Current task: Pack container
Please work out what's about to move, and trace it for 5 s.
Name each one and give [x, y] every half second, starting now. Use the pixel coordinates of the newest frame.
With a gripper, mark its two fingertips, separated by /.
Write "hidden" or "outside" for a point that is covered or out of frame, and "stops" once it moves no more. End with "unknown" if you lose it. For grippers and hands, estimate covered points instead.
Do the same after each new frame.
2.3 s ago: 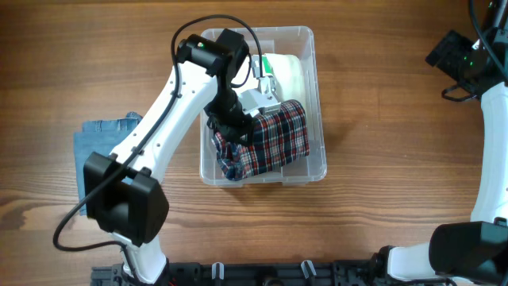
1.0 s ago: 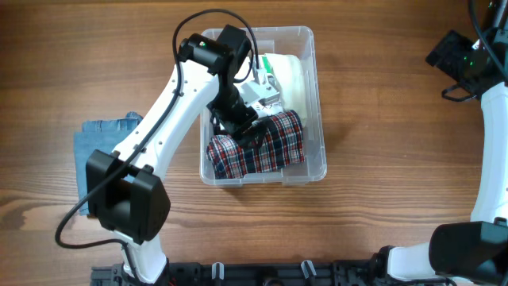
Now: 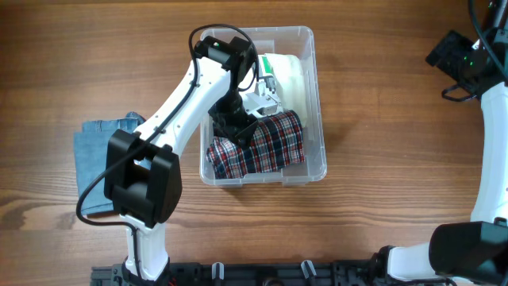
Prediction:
robot's left gripper: [242, 142]/[246, 147] [253, 156]/[253, 157] [251, 144]/[259, 164] [258, 94]/[279, 118] [257, 117]/[259, 118] [248, 141]/[248, 141] [242, 141]/[243, 141] [220, 110]/[248, 112] [118, 125]/[159, 107] [83, 163]/[110, 139] [107, 168]/[107, 168]

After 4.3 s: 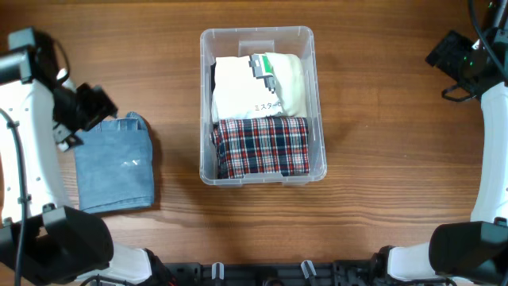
folded blue jeans: [113, 164] [113, 164] [113, 164] [115, 163] [133, 136] [136, 131] [136, 131] [136, 131] [136, 131] [138, 130] [140, 128]
robot's left gripper: [84, 142]/[115, 119] [103, 164]/[103, 164] [114, 176]/[114, 176] [121, 173]/[121, 173] [144, 132]/[144, 132] [116, 135]/[130, 110] [99, 145]/[118, 120] [89, 154]/[109, 132] [104, 147]/[120, 126] [112, 142]/[124, 122] [118, 137]/[123, 126]

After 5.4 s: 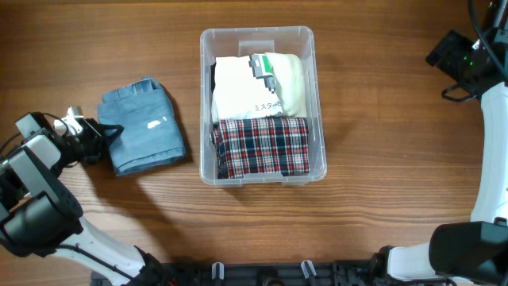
folded blue jeans: [142, 127] [162, 105] [182, 82] [202, 86] [222, 108] [242, 130] [248, 136] [251, 137] [260, 149] [265, 153] [267, 154]
robot's left gripper: [124, 133]/[124, 132] [116, 111]/[116, 110] [125, 73]/[126, 73] [235, 91]/[237, 92] [242, 115]/[244, 116] [244, 127]/[246, 128] [249, 124]/[251, 126] [252, 131]/[253, 133] [264, 145]/[266, 147] [257, 135]/[275, 162] [263, 106]/[285, 135]

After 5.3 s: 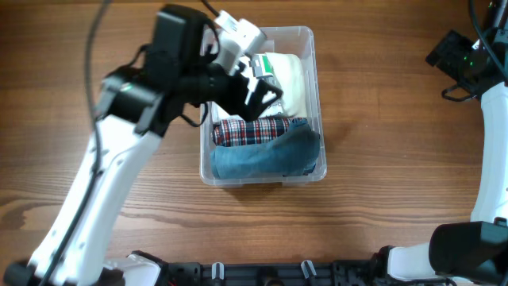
folded blue jeans: [268, 155] [268, 155] [267, 153] [265, 148] [262, 143] [262, 137] [267, 133] stops
robot's left gripper: [243, 70]/[277, 94] [193, 140]/[227, 139] [229, 169]/[229, 169] [249, 179]/[249, 179] [260, 163]/[260, 163] [263, 142]/[263, 142] [262, 117]/[262, 117] [250, 113]/[250, 113] [245, 109]/[245, 109] [275, 77]/[275, 77] [280, 81]/[280, 81]

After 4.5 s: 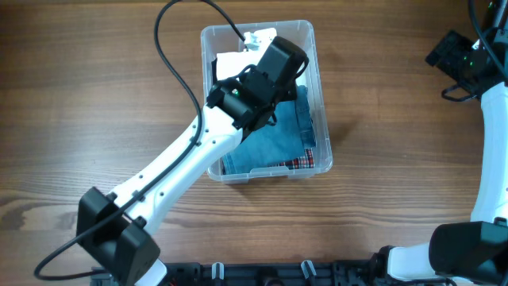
robot's left gripper: [275, 76]/[275, 76] [280, 82]/[280, 82] [292, 94]/[292, 94] [295, 100]/[297, 100] [268, 87]/[276, 86] [256, 106]/[256, 106] [254, 108]/[254, 108] [279, 98]/[279, 98] [290, 107]/[290, 107] [282, 102]/[296, 101] [240, 108]/[285, 108]

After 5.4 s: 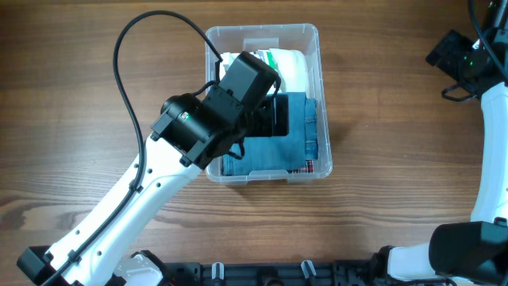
robot's left gripper: [236, 114]/[281, 115] [235, 115]/[280, 118] [227, 129]/[268, 137] [185, 142]/[220, 143] [154, 137]/[192, 146] [146, 137]/[188, 148] [147, 140]/[189, 153] [146, 144]/[188, 153] [146, 149]/[187, 155] stops

